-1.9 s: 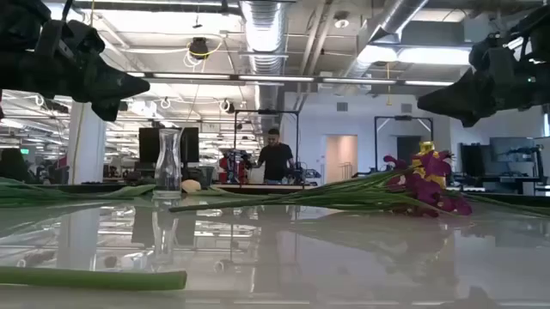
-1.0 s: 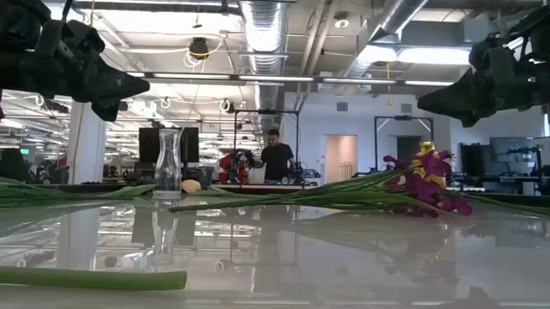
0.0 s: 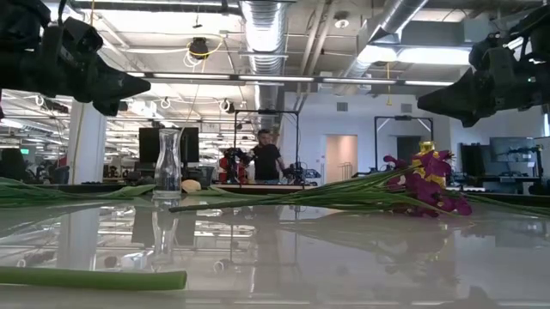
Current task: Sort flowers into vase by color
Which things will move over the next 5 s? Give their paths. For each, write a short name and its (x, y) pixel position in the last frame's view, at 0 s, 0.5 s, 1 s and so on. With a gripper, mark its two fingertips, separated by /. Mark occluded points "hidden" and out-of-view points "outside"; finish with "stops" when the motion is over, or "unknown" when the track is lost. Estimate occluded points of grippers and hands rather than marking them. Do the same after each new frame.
robot's left gripper: (148, 88)/(148, 88) (149, 91)/(149, 91) (152, 69)/(152, 69) (158, 63)/(158, 63) (166, 70)/(166, 70) (167, 73)/(167, 73) (167, 76)/(167, 76) (167, 76)/(167, 76) (169, 83)/(169, 83) (164, 107)/(164, 107) (163, 107)/(163, 107)
robot's right gripper: (420, 107)/(419, 110) (420, 104)/(419, 108) (420, 68)/(417, 74) (444, 84)/(433, 87) outside outside outside outside (491, 40)/(490, 40) (424, 60)/(424, 60) (421, 79)/(421, 79)

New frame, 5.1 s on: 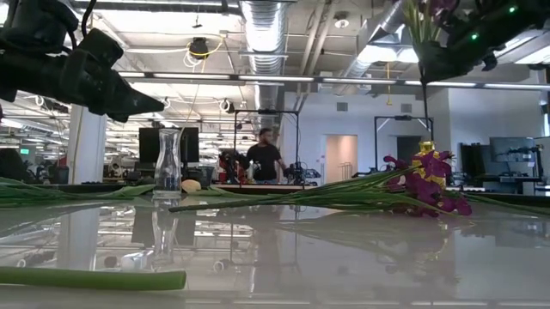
purple flower bunch: (425, 39) (422, 46) (418, 56) (414, 68) (416, 94) (418, 100) stops
purple flower bunch: (370, 190) (370, 190) (370, 190) (370, 190) (370, 190) (370, 190) (370, 190) (370, 190) (370, 190) (358, 150) (338, 85)
robot's left gripper: (162, 106)/(162, 106) (162, 108)/(162, 108) (161, 110)/(161, 110) (159, 112)/(159, 112) (157, 110)/(157, 110) (156, 98)/(155, 98) (156, 64)/(138, 50) (211, 89)/(193, 78) (273, 186)/(265, 193) (268, 218)/(265, 222) (261, 152)/(261, 152)
robot's right gripper: (422, 82)/(422, 82) (424, 92)/(424, 92) (422, 96)/(422, 96) (422, 113)/(426, 112) (429, 117)/(445, 116) (431, 89)/(440, 103) (477, 46)/(473, 84) (484, 57)/(469, 102) (507, 72)/(485, 116) (497, 79)/(472, 119) (505, 61)/(481, 108)

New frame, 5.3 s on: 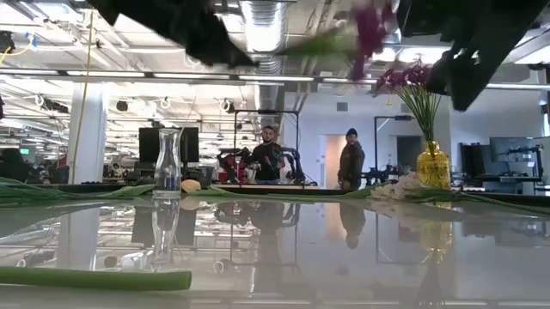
purple flower bunch: (327, 45) hidden hidden hidden hidden hidden (412, 21) (447, 34) (481, 24) (471, 34) (447, 55)
robot's left gripper: (258, 61)/(258, 61) outside outside (224, 1)/(223, 0) (224, 3)/(223, 0) (222, 59)/(221, 50) (221, 66)/(219, 60) (220, 72)/(218, 66) (221, 66)/(220, 59) (221, 69)/(220, 59) (220, 72)/(220, 62)
robot's right gripper: (483, 74)/(456, 112) (282, 11)/(276, 26) outside/(241, 3) outside outside (301, 12)/(301, 13) (418, 51)/(418, 52) (461, 70)/(461, 71) (485, 52)/(486, 52) (471, 68)/(472, 68) (445, 82)/(446, 82)

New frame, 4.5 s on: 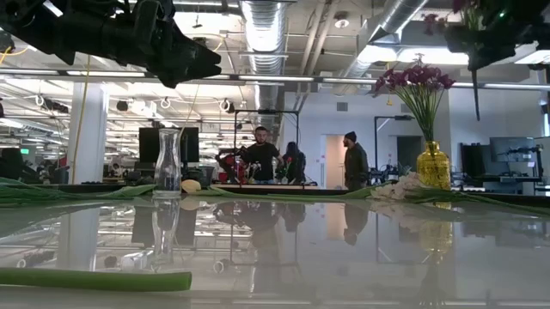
purple flower bunch: (471, 34) (447, 55) (440, 65) (433, 75) (432, 90) (437, 103) stops
robot's left gripper: (221, 69)/(220, 59) (220, 72)/(220, 62) (220, 70)/(221, 60) (220, 72)/(220, 63) (220, 73)/(220, 64) (219, 73)/(220, 65) (219, 75)/(220, 66) (218, 80)/(218, 73) (256, 90)/(252, 87) (314, 123)/(317, 130) (291, 176)/(291, 180)
robot's right gripper: (471, 68)/(472, 68) (445, 82)/(446, 82) (435, 93)/(436, 93) (435, 103)/(436, 104) (435, 105)/(441, 106) (441, 91)/(451, 94) (453, 65)/(462, 73) (463, 22)/(467, 38) outside/(447, 4) (486, 10)/(469, 37) (501, 32)/(480, 50)

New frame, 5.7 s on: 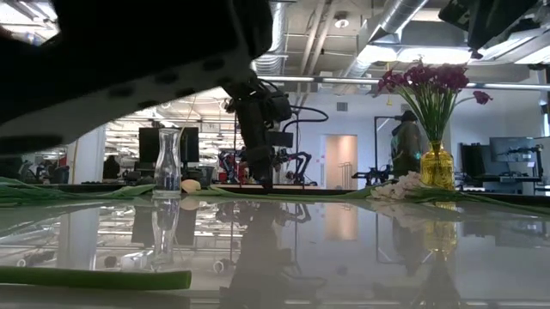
dark purple tulip: (322, 194) (322, 194) (318, 191) (301, 175) (284, 158) (269, 147) (266, 163) (270, 170) (284, 173) (284, 158) (268, 129)
white flower bunch: (447, 193) (447, 193) (447, 193) (454, 194) (462, 194) (467, 195) stops
robot's left gripper: (270, 187)/(269, 189) (266, 197)/(264, 197) (253, 185)/(253, 185) (247, 96)/(247, 96) (217, 68)/(217, 68) (187, 36)/(187, 36) (161, 73)/(161, 73) (166, 89)/(166, 89) (145, 110)/(145, 110) (118, 109)/(101, 94) (177, 117)/(174, 80)
robot's right gripper: (497, 34)/(479, 48) (504, 17)/(483, 35) (502, 17)/(482, 35) (425, 30)/(413, 44) (315, 80)/(309, 91) (231, 104)/(226, 118) (223, 106)/(221, 113) (228, 186)/(226, 183) (240, 202)/(238, 200) (262, 206)/(262, 206) (223, 119)/(223, 119)

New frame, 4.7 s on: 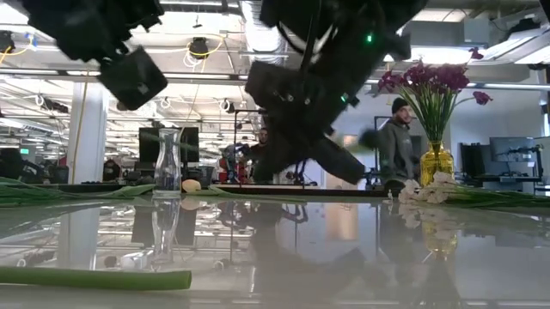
dark purple tulip: (279, 146) (260, 118) (240, 90) (244, 68) (252, 47) (242, 35) (239, 33) (246, 31) (281, 22) (315, 13) (384, 19)
robot's left gripper: (143, 81)/(112, 46) (180, 116)/(177, 74) (181, 101)/(180, 90) (198, 106)/(198, 106) (236, 90)/(236, 90) (254, 30)/(254, 30) (254, 20)/(254, 20) (254, 24)/(254, 24) (255, 35)/(255, 32) (247, 71)/(244, 59) (241, 88)/(241, 81)
robot's right gripper: (254, 179)/(254, 179) (213, 102)/(213, 102) (211, 101)/(211, 100) (210, 101)/(204, 83) (282, 89)/(273, 72) (320, 11)/(317, 23) outside/(256, 4) outside/(249, 3) outside (318, 32)/(318, 32) (435, 69)/(435, 69)

